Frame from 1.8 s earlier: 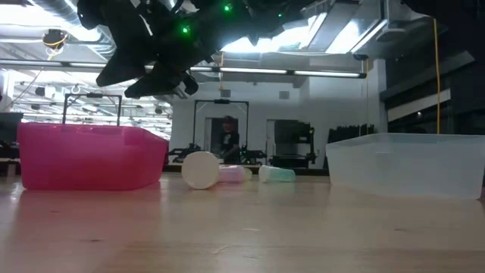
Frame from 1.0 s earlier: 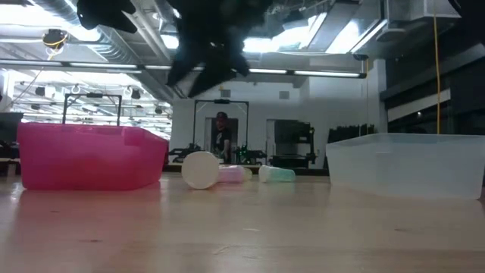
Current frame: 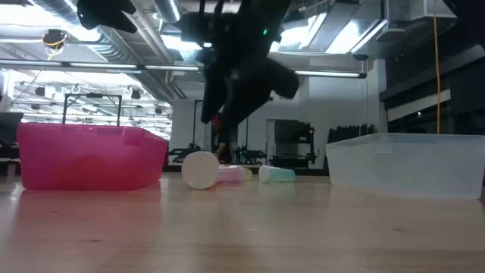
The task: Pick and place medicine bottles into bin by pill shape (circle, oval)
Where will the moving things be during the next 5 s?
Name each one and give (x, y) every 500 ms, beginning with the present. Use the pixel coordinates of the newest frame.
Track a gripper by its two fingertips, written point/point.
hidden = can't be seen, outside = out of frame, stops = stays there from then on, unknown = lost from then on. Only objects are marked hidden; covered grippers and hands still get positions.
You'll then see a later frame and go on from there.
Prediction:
orange pill bottle with white cap: (201, 170) (198, 170) (189, 170) (190, 171) (194, 170) (198, 169) (182, 140) (136, 72) (100, 17) hidden hidden
robot's right gripper: (219, 135)/(205, 123) (209, 151)/(186, 138) (217, 167)/(188, 153) (210, 184)/(181, 170) (216, 190)/(201, 182) (209, 188)/(203, 183) (208, 166)/(210, 164) (158, 87)/(169, 86) (94, 29)/(115, 41) (89, 23)/(116, 39) (165, 47)/(180, 56)

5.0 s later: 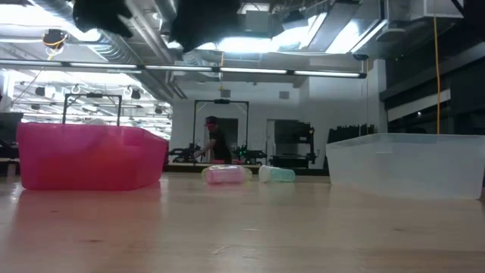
pink plastic bin: (92, 156) (92, 156) (92, 156) (96, 156) (100, 157) (103, 157) stops
robot's left gripper: (130, 37)/(130, 21) (56, 91)/(54, 82) (48, 134)/(49, 134) (64, 143)/(69, 143) (77, 142)/(84, 140) (82, 142)/(90, 140) (88, 125)/(98, 116) (160, 28)/(156, 3) (140, 38)/(127, 21) (121, 64)/(110, 49) (121, 88)/(115, 77)
robot's right gripper: (165, 47)/(180, 56) (310, 49)/(313, 48) (315, 36)/(318, 35) (311, 34)/(314, 33) (311, 34)/(314, 33) (311, 34)/(314, 33) (314, 35)/(316, 34) stops

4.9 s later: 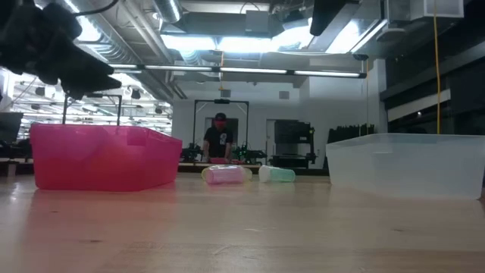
pink pill bottle: (226, 175) (226, 175) (226, 175) (226, 175) (226, 175) (226, 175) (226, 175) (235, 163) (259, 131) (282, 100) (323, 102)
robot's left gripper: (121, 85)/(115, 74) (119, 95)/(114, 83) stops
robot's right gripper: (315, 35)/(318, 35) (312, 34)/(315, 35) (294, 28)/(300, 31) (273, 22)/(283, 23) (271, 30)/(281, 30) (241, 62)/(243, 63) (234, 103)/(238, 105) (230, 161)/(226, 159) (231, 188)/(229, 183) (282, 122)/(279, 121) (322, 47)/(319, 49)

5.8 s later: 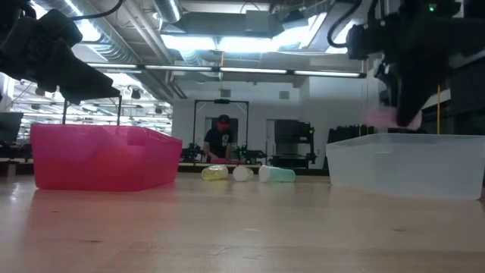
pink pill bottle: (393, 118) (388, 121) (393, 179) (393, 182) stops
robot's right gripper: (403, 126)/(397, 126) (397, 130)/(394, 131) (396, 130)/(391, 130) (364, 88)/(361, 95) (271, 42)/(276, 50) (269, 126)/(274, 125) (272, 162)/(273, 157) (272, 170)/(271, 166) (270, 173)/(268, 169) (275, 180)/(273, 176) (269, 180)/(268, 179)

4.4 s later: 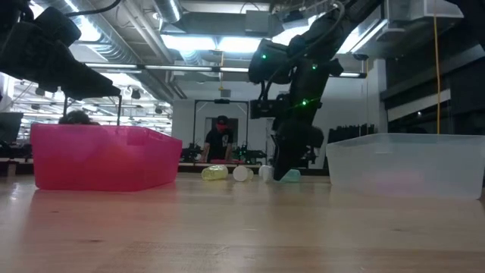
green pill bottle with white cap: (281, 175) (281, 175) (280, 176) (277, 176) (275, 108) (331, 116) (386, 123) hidden hidden hidden hidden
robot's right gripper: (275, 180)/(273, 176) (272, 179)/(271, 178) (269, 189)/(268, 186) (264, 185)/(267, 184) (254, 117)/(257, 120) (333, 92)/(334, 93) (378, 134)/(380, 132) (380, 138)/(382, 133) (322, 93)/(331, 92) (267, 77)/(280, 81) (269, 126)/(280, 125)

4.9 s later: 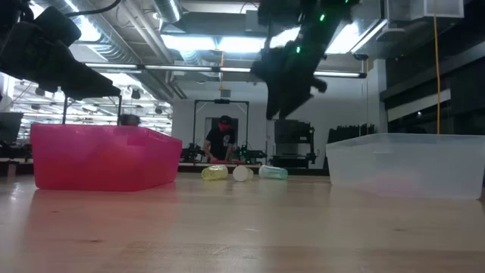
teal pill bottle with white cap: (274, 172) (273, 172) (273, 172) (272, 172) (273, 171) (298, 154) (335, 129) (370, 128) (388, 143) hidden hidden
robot's right gripper: (268, 119)/(280, 119) (275, 161)/(286, 158) (269, 177)/(280, 174) (269, 178)/(278, 176) (270, 178)/(276, 176) (283, 140)/(286, 137) (331, 106)/(331, 101) (382, 131)/(382, 123) (395, 133)/(395, 118) (364, 114)/(368, 103) (198, 45)/(215, 59)

